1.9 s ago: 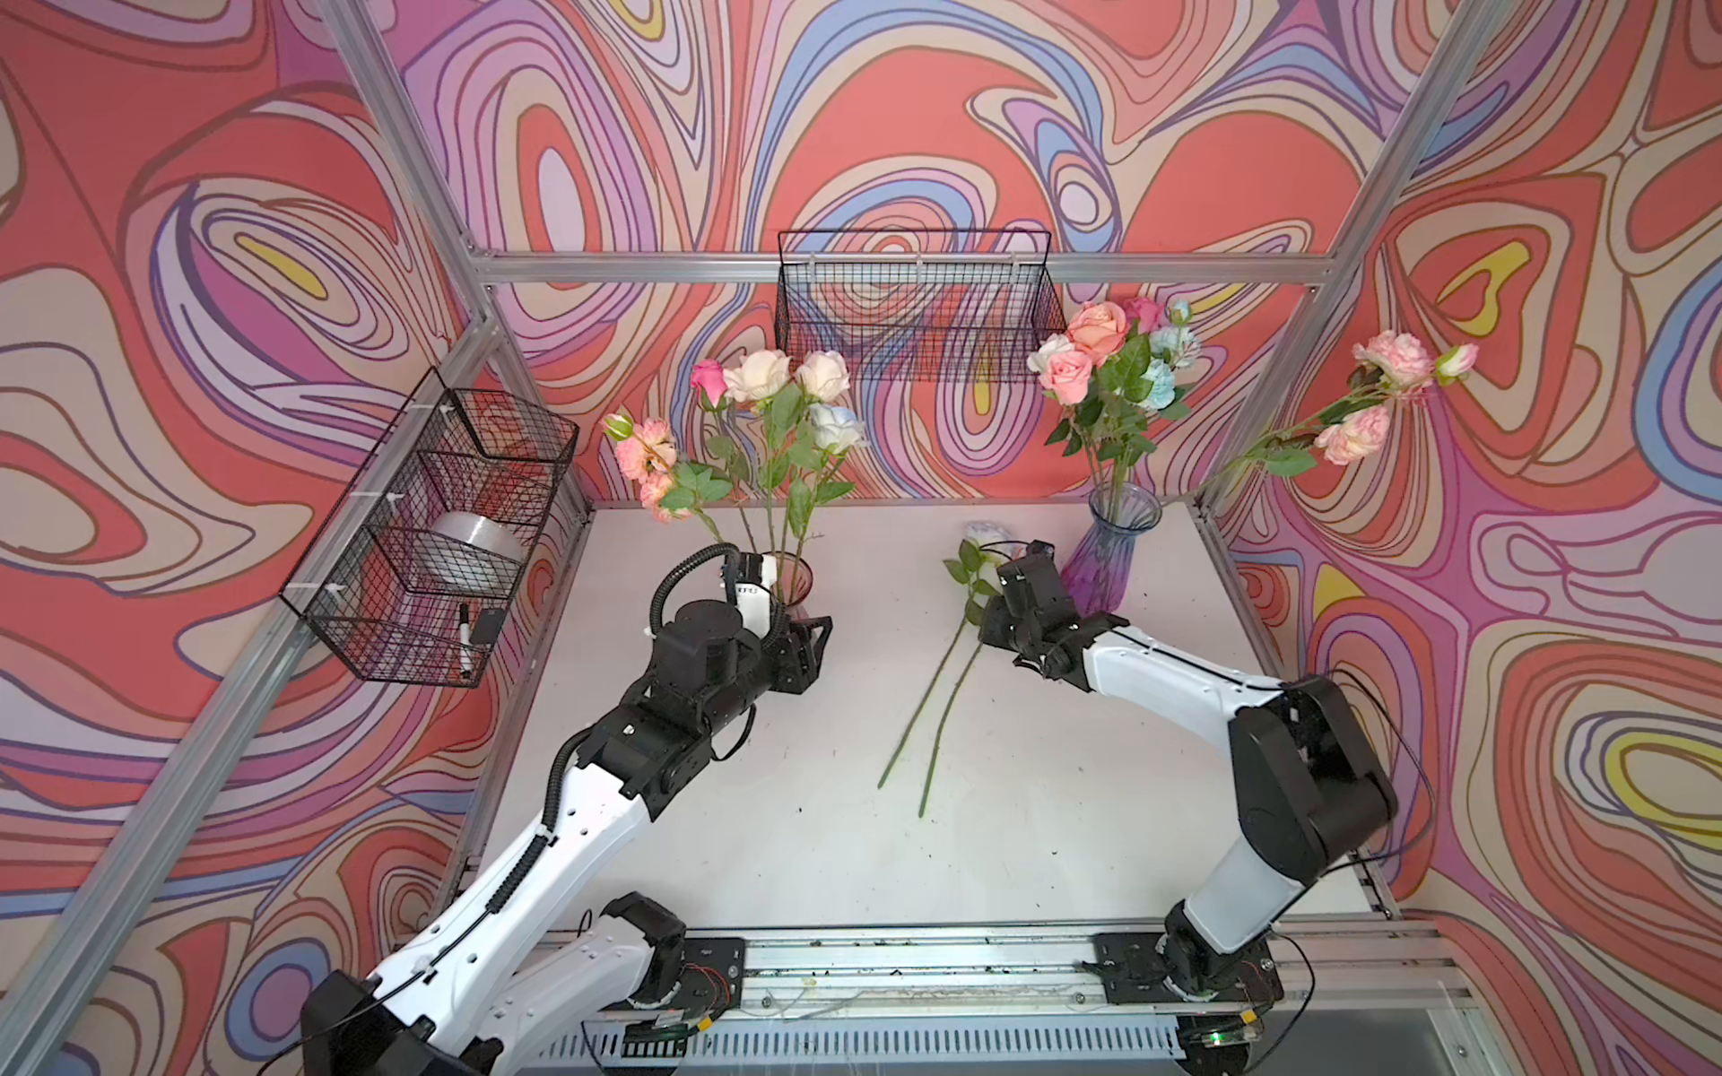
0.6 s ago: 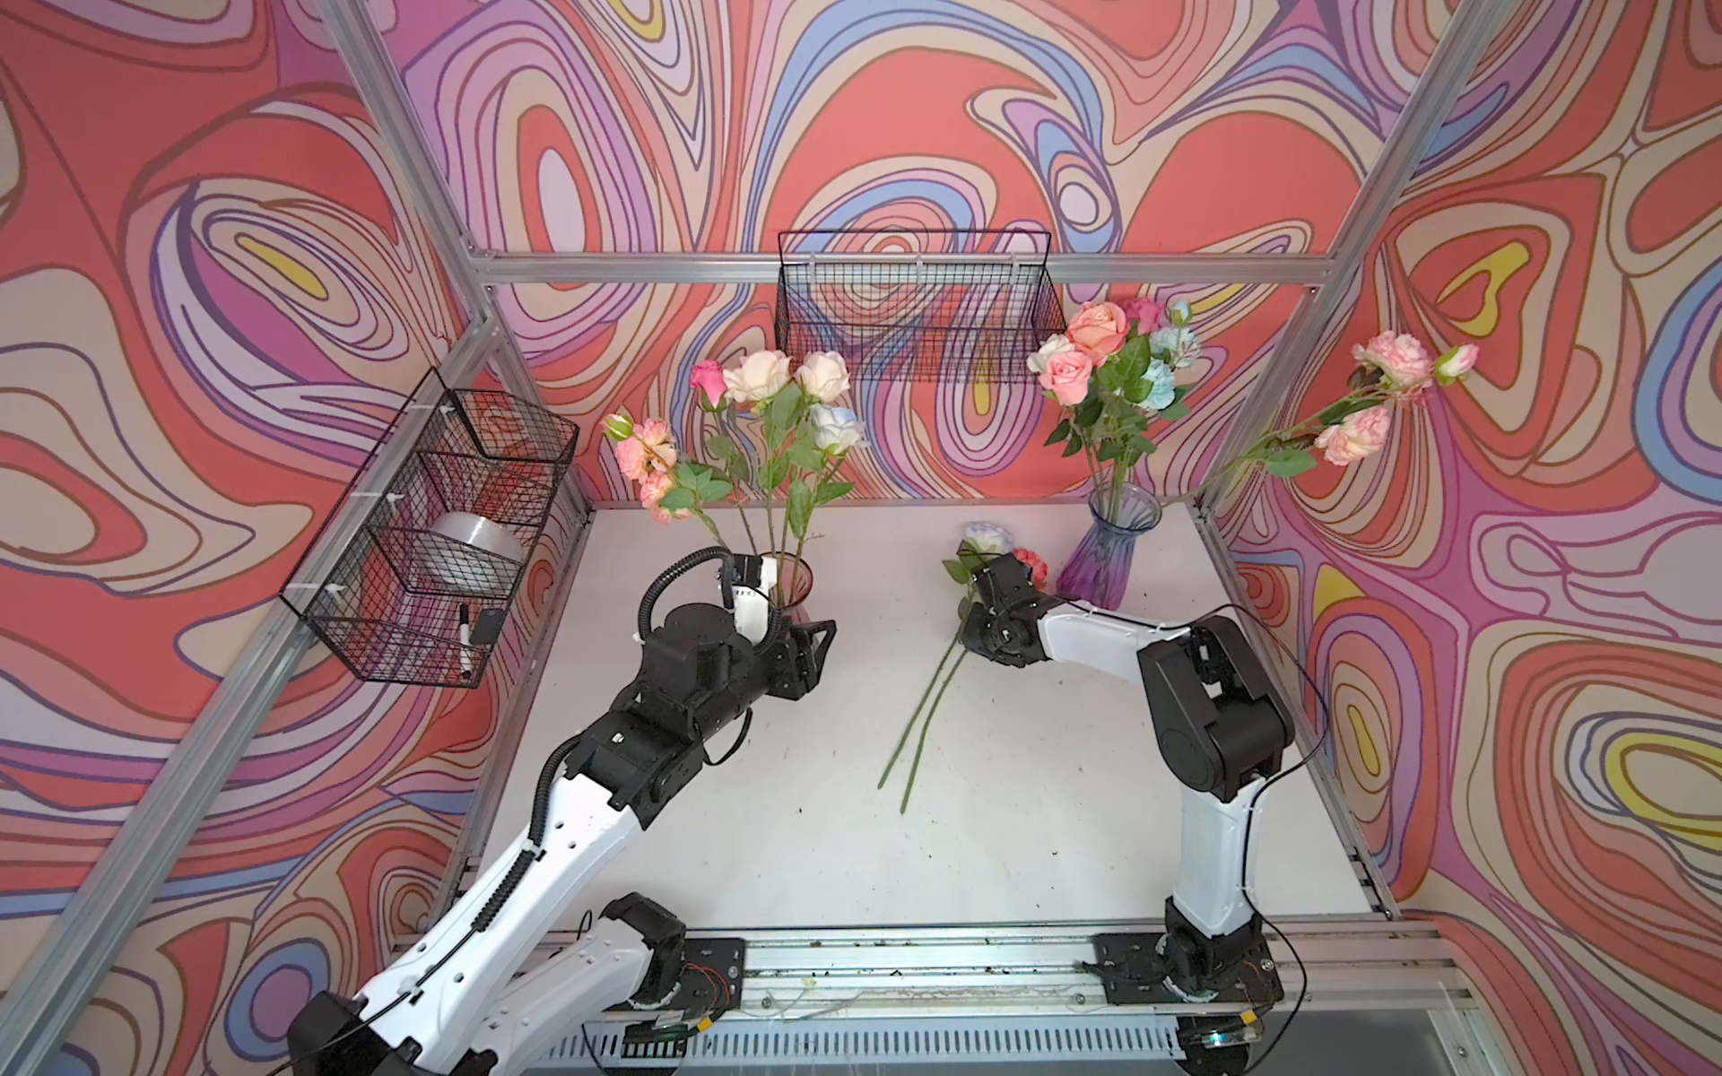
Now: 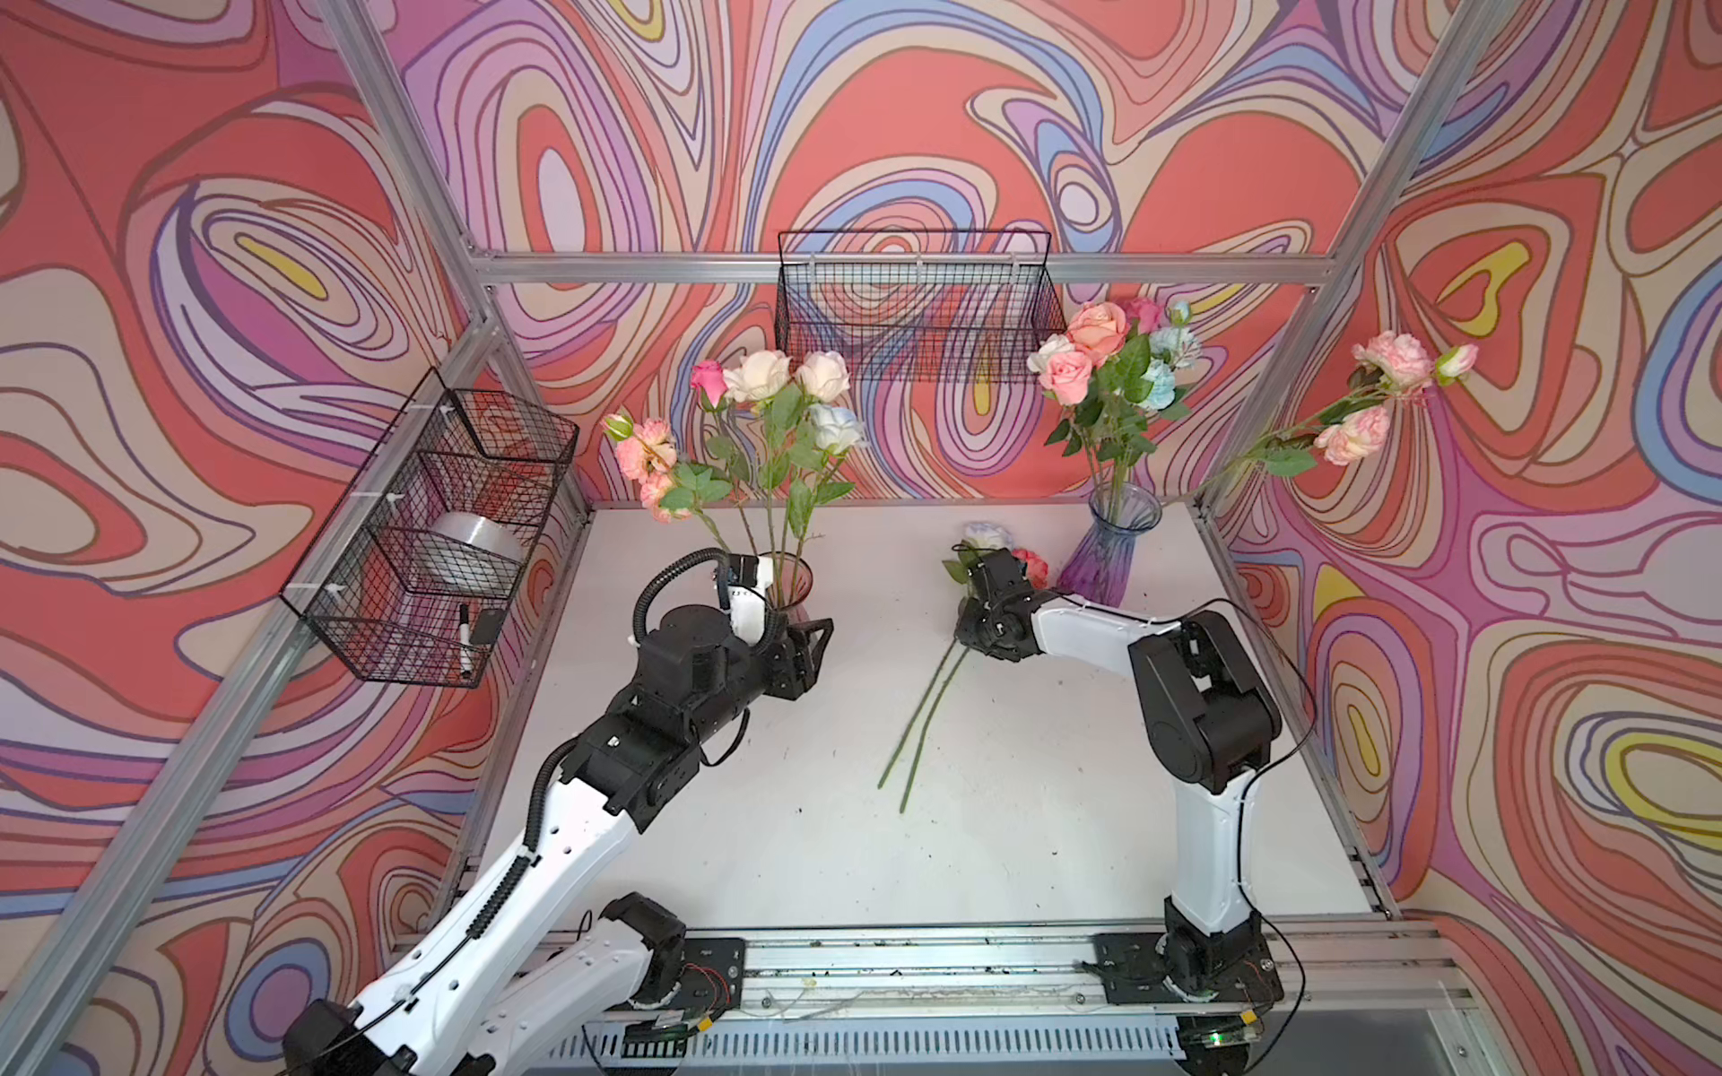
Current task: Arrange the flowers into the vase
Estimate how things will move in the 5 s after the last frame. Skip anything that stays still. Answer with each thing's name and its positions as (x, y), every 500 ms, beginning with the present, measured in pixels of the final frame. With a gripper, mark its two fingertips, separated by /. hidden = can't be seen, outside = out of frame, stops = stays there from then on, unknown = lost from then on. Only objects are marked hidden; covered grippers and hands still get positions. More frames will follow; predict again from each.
coral pink rose: (961, 667) (969, 664) (963, 643) (920, 617) (895, 581) (858, 491) (820, 399) (807, 428) (796, 465) (786, 501) (791, 503)
robot's left gripper: (790, 619)/(830, 625) (790, 619)/(830, 624) (790, 619)/(830, 624) (758, 609)/(802, 614) (715, 610)/(764, 609) (694, 608)/(746, 605) (687, 609)/(740, 605) stops
robot's right gripper: (971, 632)/(980, 636) (982, 635)/(982, 635) (986, 603)/(986, 603) (919, 577)/(919, 577) (897, 552)/(897, 552) (858, 479)/(858, 479) (811, 395)/(811, 395) (801, 340)/(801, 340) (775, 486)/(775, 486) (756, 520)/(767, 514) (785, 503)/(803, 494)

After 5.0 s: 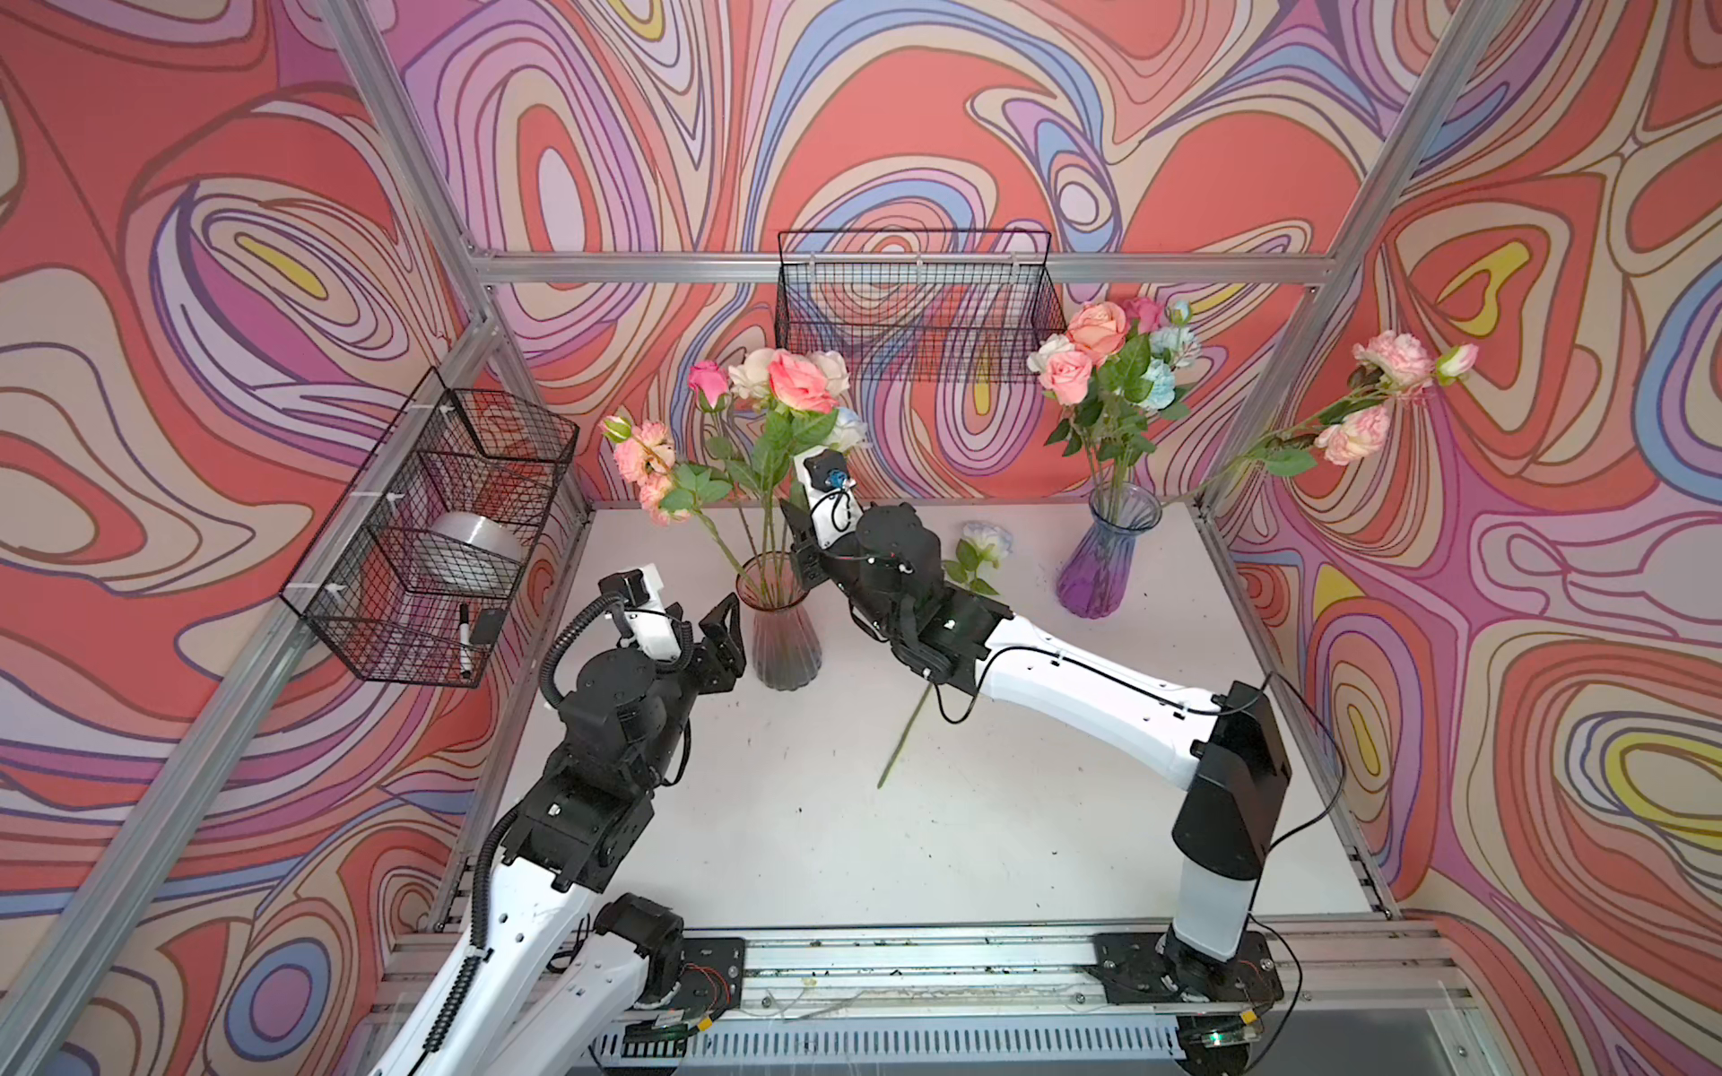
pale blue-white rose: (950, 643) (950, 643) (950, 643) (946, 646) (944, 648) (944, 648) (944, 648) (944, 648) (951, 646) (942, 605) (909, 550)
robot's left gripper: (682, 605)/(734, 598) (716, 606)/(763, 602) (822, 618)/(852, 618) (833, 629)/(862, 630) (833, 630)/(862, 631) (832, 629)/(862, 631) (831, 629)/(861, 631) (829, 627)/(860, 629) (826, 627)/(857, 629) (811, 618)/(849, 621) (691, 615)/(761, 610)
robot's right gripper: (782, 502)/(800, 493) (876, 548)/(895, 543) (969, 584)/(985, 586) (972, 593)/(984, 597) (971, 605)/(982, 609) (965, 603)/(984, 609) (953, 592)/(974, 599) (956, 604)/(967, 607) (965, 609)/(965, 609) (958, 548)/(958, 548) (922, 501)/(922, 501)

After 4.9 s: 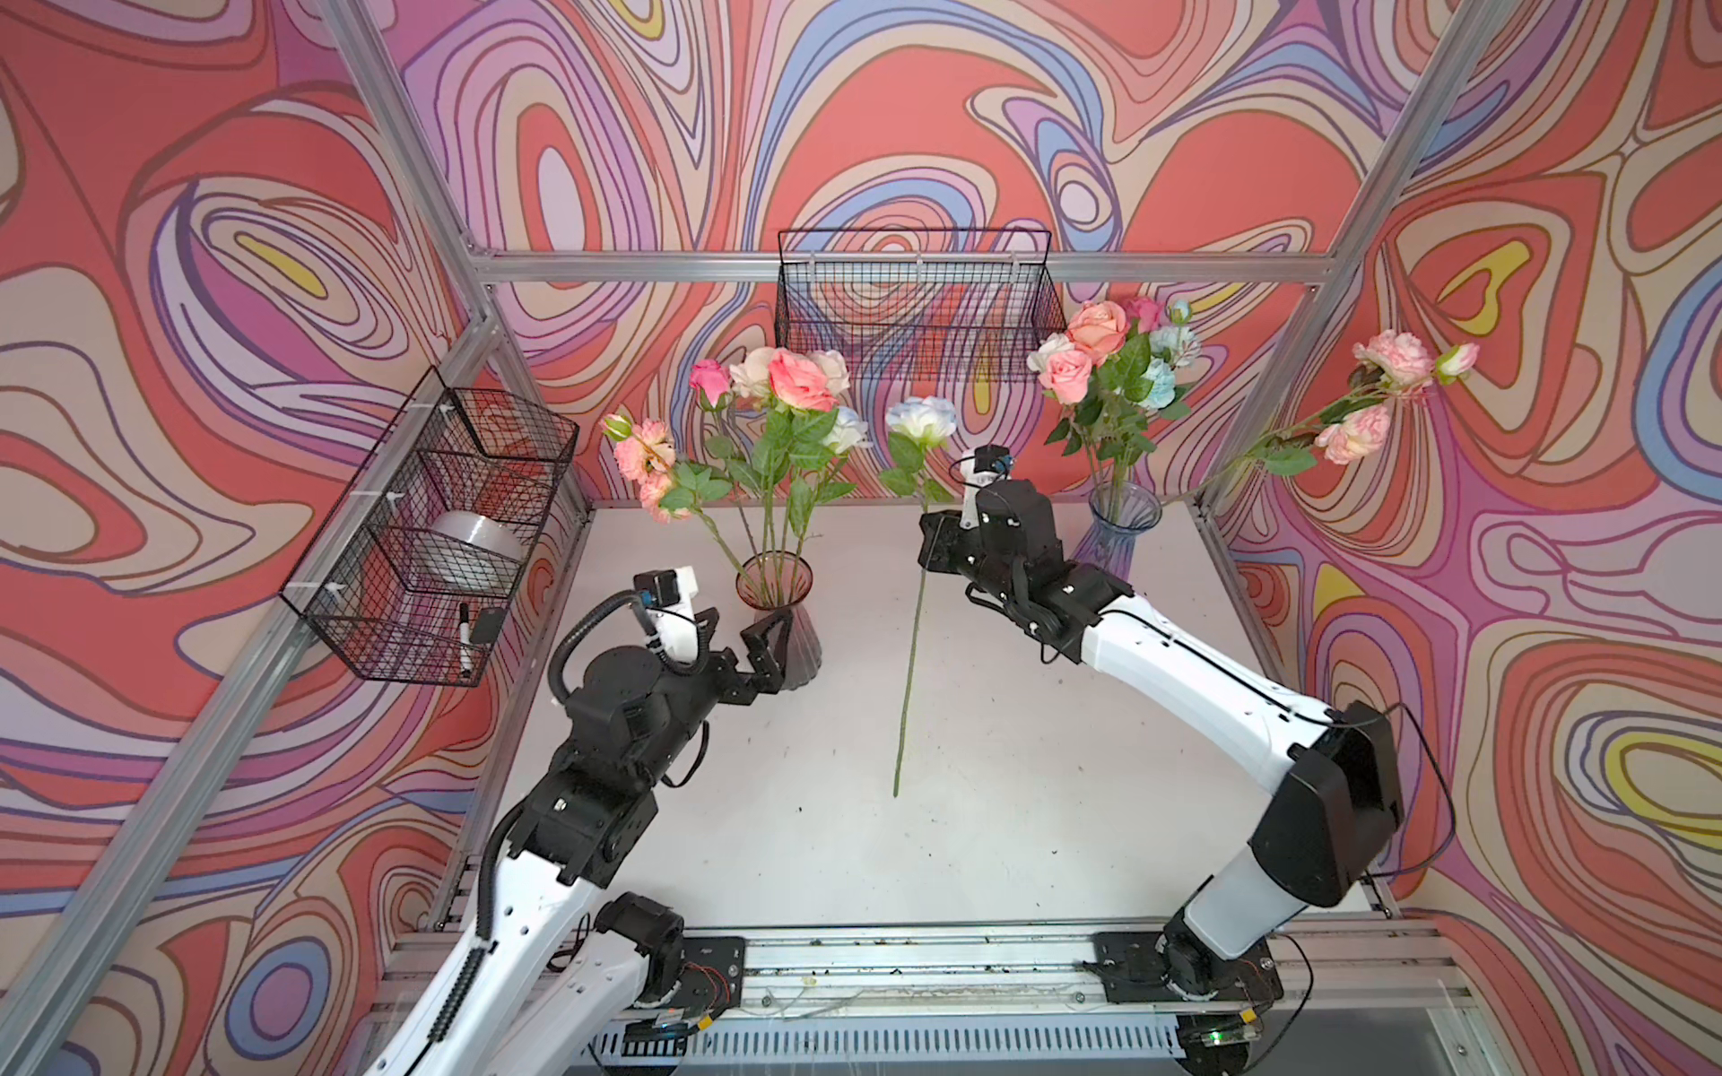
coral pink rose: (791, 503) (791, 503) (791, 503) (789, 502) (786, 500) (786, 500) (786, 500) (786, 500) (795, 497) (814, 495) (834, 495)
pale blue-white rose: (917, 576) (877, 448) (838, 369) (807, 420) (795, 501) (796, 503) (796, 503) (796, 503) (804, 500) (823, 499) (845, 500)
smoky pink ribbed glass vase: (780, 621) (780, 621) (780, 621) (780, 621) (780, 621) (780, 621) (780, 621) (780, 621) (788, 620) (804, 618) (821, 616)
robot's left gripper: (722, 612)/(789, 613) (642, 618)/(717, 599) (632, 619)/(706, 597) (639, 617)/(713, 596) (644, 617)/(716, 595) (637, 632)/(705, 601) (614, 706)/(669, 659) (686, 698)/(716, 667) (717, 670)/(743, 647) (751, 660)/(780, 640) (690, 685)/(743, 647)
robot's right gripper: (925, 521)/(925, 521) (891, 445)/(891, 445) (850, 332)/(850, 332) (817, 403)/(817, 403) (799, 482)/(824, 472) (857, 479)/(890, 468) (1018, 612)/(1053, 609) (1056, 635)/(1091, 635) (1082, 637)/(1118, 640) (1095, 642)/(1131, 646) (1072, 617)/(1150, 629)

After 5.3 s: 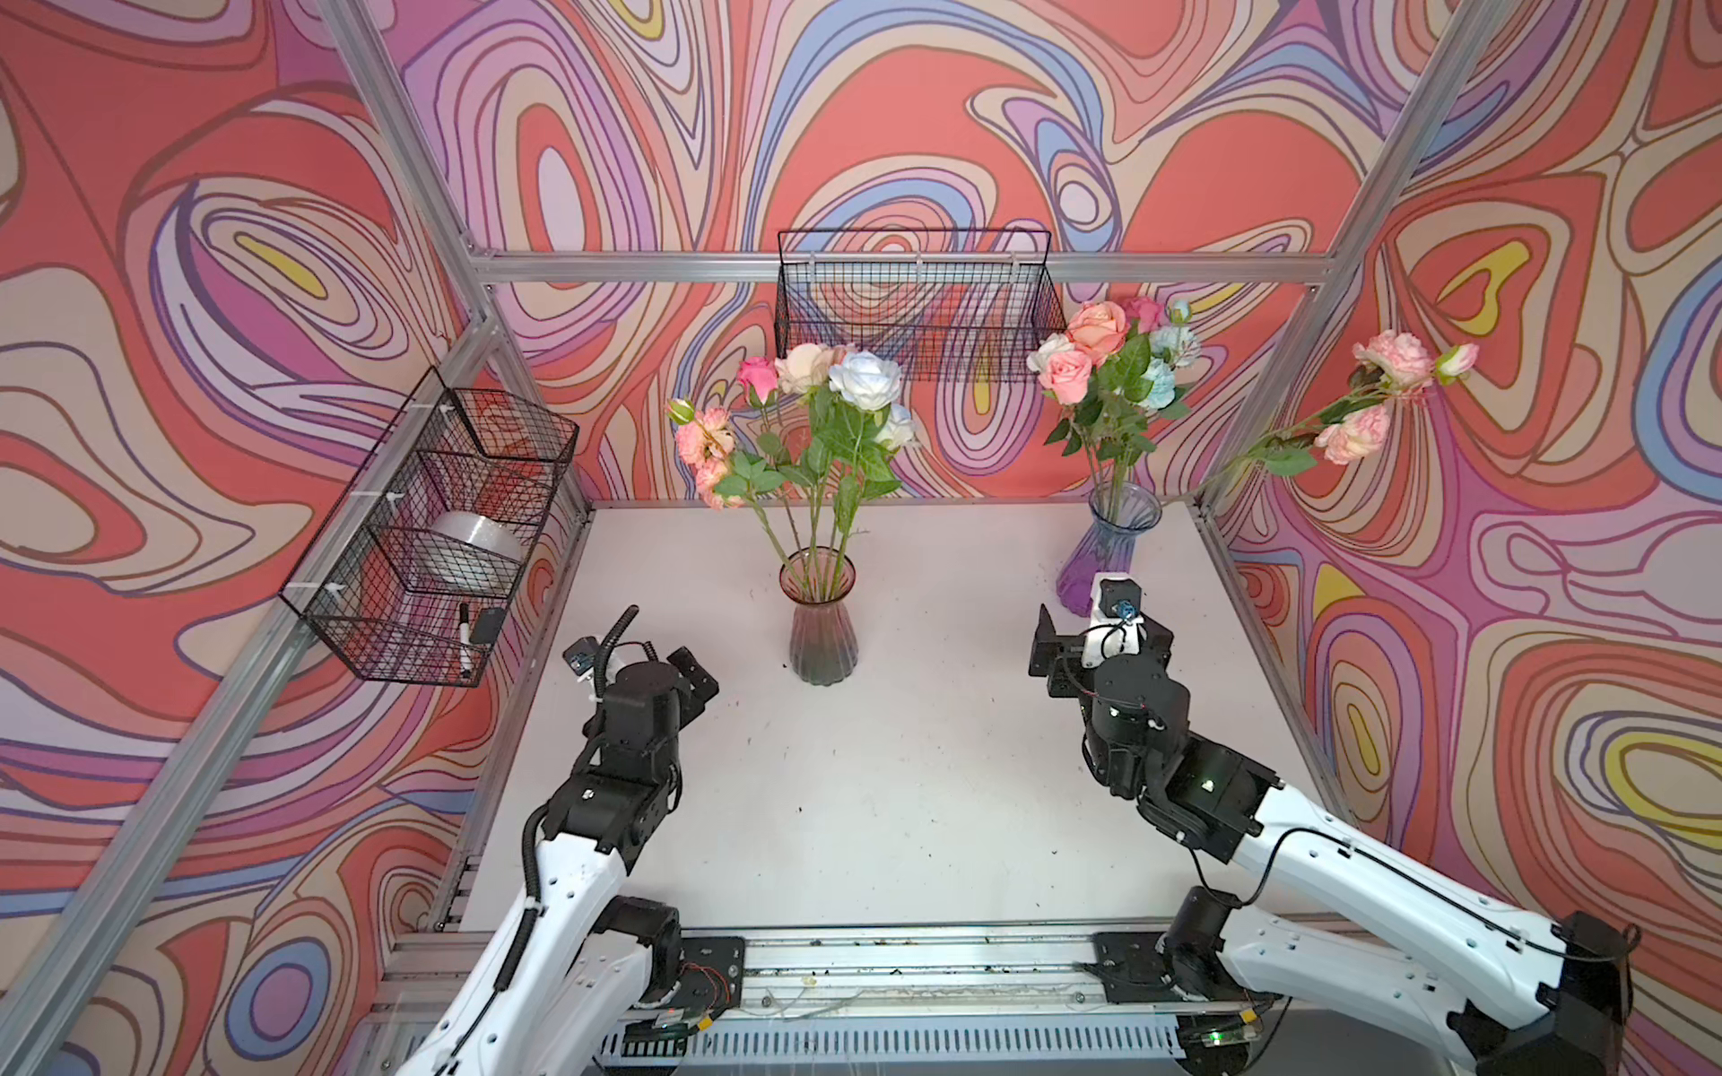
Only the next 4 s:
robot's left gripper: (627, 699)/(686, 653) (623, 704)/(693, 679) (637, 681)/(704, 671) (653, 648)/(718, 642) stops
robot's right gripper: (1044, 609)/(1125, 609) (1069, 606)/(1143, 603) (1091, 622)/(1157, 616) (1074, 662)/(1134, 660) (1084, 616)/(1144, 619) stops

